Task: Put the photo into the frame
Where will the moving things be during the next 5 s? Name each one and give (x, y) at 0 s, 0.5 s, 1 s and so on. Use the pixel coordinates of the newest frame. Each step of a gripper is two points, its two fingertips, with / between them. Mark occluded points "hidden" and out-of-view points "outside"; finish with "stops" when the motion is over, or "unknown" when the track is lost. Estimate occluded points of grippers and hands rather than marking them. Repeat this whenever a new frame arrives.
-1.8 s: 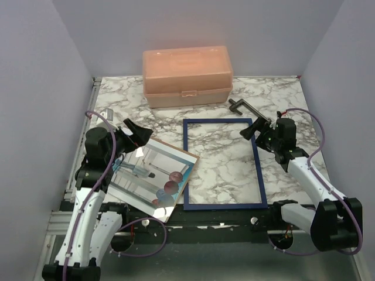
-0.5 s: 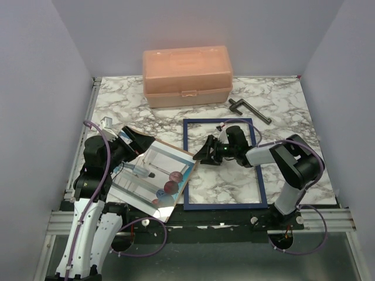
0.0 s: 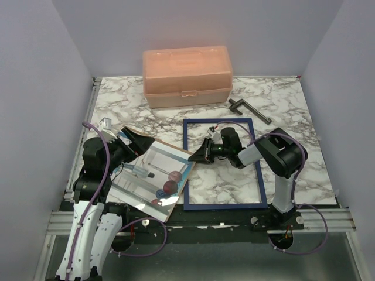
blue wooden picture frame: (224, 163) (224, 163) (224, 163) (224, 163) (224, 163) (230, 163) (236, 163) (236, 163) (236, 162) (234, 160) (227, 151)
balloon photo on backing board: (145, 172) (144, 167) (150, 145) (144, 147) (138, 149) stops
clear glass pane: (145, 172) (144, 167) (150, 145) (144, 147) (138, 149) stops
robot's left gripper: (140, 145)/(153, 138) (140, 146)/(153, 138) (140, 146)/(153, 139) (140, 147)/(154, 139) (140, 148)/(154, 140) (141, 149)/(154, 140) (141, 149)/(154, 141) (144, 147)/(158, 141) (148, 148)/(166, 144) (145, 149)/(166, 146) (151, 149)/(171, 145)
robot's right gripper: (189, 160)/(189, 160) (188, 152)/(189, 152) (191, 138)/(191, 138) (183, 140)/(183, 141) (178, 151)/(182, 153) (173, 153)/(187, 155) (180, 152)/(198, 152) (190, 153)/(209, 152) (195, 156)/(204, 156) (196, 156)/(199, 156) (188, 141)/(192, 141)

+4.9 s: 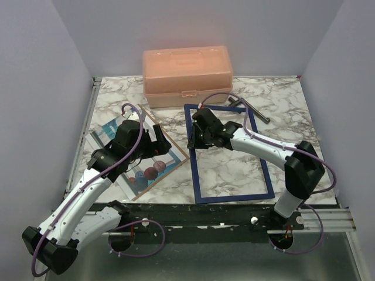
blue wooden picture frame: (229, 153) (221, 144) (214, 139) (210, 135) (206, 129) (192, 131) (181, 134) (176, 139) (177, 142) stops
robot's left gripper: (150, 148)/(170, 145) (166, 146)/(181, 144) (186, 144)/(193, 145) (191, 146)/(192, 146) (185, 144)/(187, 145) (177, 144)/(179, 144) (169, 147)/(172, 146) (169, 148)/(173, 147) (171, 148)/(174, 147) (176, 144)/(181, 142) (177, 146)/(188, 143)
robot's right gripper: (190, 146)/(194, 146) (183, 129)/(187, 130) (183, 125)/(186, 126) (183, 121)/(186, 122) (180, 114)/(195, 119) (185, 106)/(201, 111) (185, 109)/(202, 114) (184, 112)/(201, 116) (184, 114)/(201, 119) (185, 114)/(202, 119) (188, 113)/(205, 118)

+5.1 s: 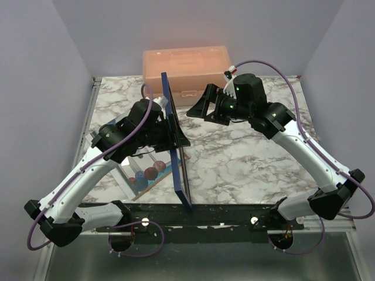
blue wooden picture frame: (178, 143) (181, 143) (185, 143) (189, 142) (199, 141) (204, 142) (211, 141) (219, 141) (222, 140) (224, 139) (225, 139)
robot's left gripper: (178, 146)/(189, 143) (186, 147)/(202, 144) (190, 144)/(206, 142) (197, 145)/(213, 144) (195, 143)/(209, 144) (175, 140)/(189, 140) (171, 141)/(186, 139) (170, 143)/(185, 141) (176, 152)/(190, 149) (187, 165)/(194, 163) (190, 168)/(194, 167)
robot's right gripper: (189, 113)/(205, 118) (193, 110)/(209, 116) (198, 110)/(214, 115) (199, 108)/(214, 114) (196, 111)/(208, 117) (204, 120)/(212, 122) (214, 125)/(218, 126) (235, 123)/(239, 125) (246, 125)/(250, 127) stops

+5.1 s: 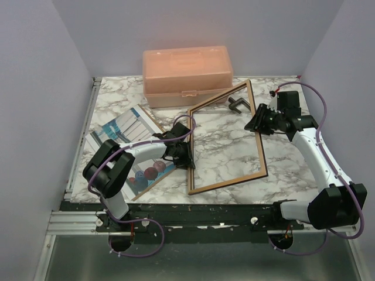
blue wooden picture frame: (226, 139) (230, 142) (231, 146) (231, 149) (230, 155) (225, 164) (224, 163) (225, 155) (235, 150) (238, 152) (238, 152)
dark metal crank handle: (249, 110) (249, 110) (249, 109) (249, 109) (249, 109) (249, 109) (249, 109) (249, 109) (253, 104) stops
robot's left gripper: (190, 168)/(194, 167) (193, 167)/(196, 167) (193, 167)/(196, 167) (193, 168)/(196, 167) (192, 171)/(195, 171) (184, 177)/(188, 177) (184, 176)/(188, 176) (188, 173)/(191, 172) (199, 169)/(202, 169) (200, 169)/(204, 169) (195, 168)/(206, 167)
robot's right gripper: (246, 127)/(252, 129) (247, 130)/(266, 137) (255, 127)/(275, 134) (254, 126)/(273, 134) (251, 127)/(269, 135) (250, 127)/(268, 135) (249, 128)/(267, 136) (248, 128)/(266, 136) (247, 128)/(265, 136) stops

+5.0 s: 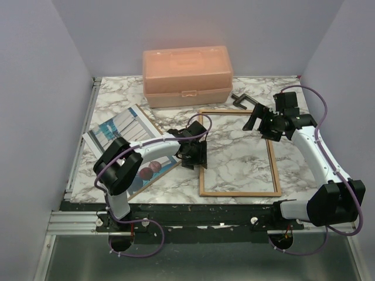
robot's left gripper: (194, 168)/(206, 167) (188, 153)/(205, 152) (162, 136)/(178, 136) (137, 136)/(151, 134) (141, 136)/(159, 133) (143, 136)/(165, 132) (141, 158)/(158, 151) (143, 172)/(156, 166) (145, 171)/(155, 167) stops
robot's right gripper: (245, 128)/(263, 136) (240, 133)/(257, 141) (226, 141)/(242, 148) (200, 152)/(217, 156) (176, 153)/(192, 152) (175, 159)/(186, 157) (177, 161)/(186, 160) (179, 160)/(186, 162) (177, 159)/(183, 162) (177, 157)/(183, 160) (181, 154)/(188, 157)

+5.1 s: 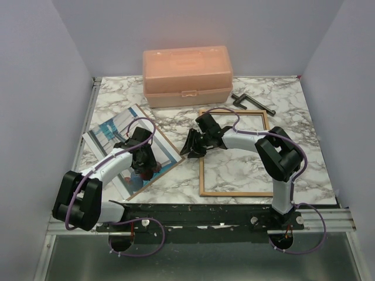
clear glass pane: (133, 151) (134, 151) (134, 151) (134, 151) (134, 151) (134, 151) (134, 151) (134, 151) (139, 149) (172, 154) (184, 162)
robot's left gripper: (147, 170)/(155, 167) (150, 169)/(159, 167) (151, 169)/(160, 166) (152, 169)/(160, 166) (152, 169)/(160, 167) (151, 170)/(160, 168) (151, 170)/(160, 168) (150, 156)/(166, 153) (145, 145)/(164, 142) (148, 146)/(166, 144) (150, 147)/(168, 144)
robot's right gripper: (181, 153)/(188, 156) (182, 152)/(189, 154) (179, 147)/(185, 149) (182, 148)/(189, 150) (179, 148)/(184, 150) (174, 150)/(179, 153) (176, 155)/(177, 156) (179, 156)/(179, 156) (186, 152)/(186, 152) (218, 155)/(219, 155) (227, 167)/(243, 171)

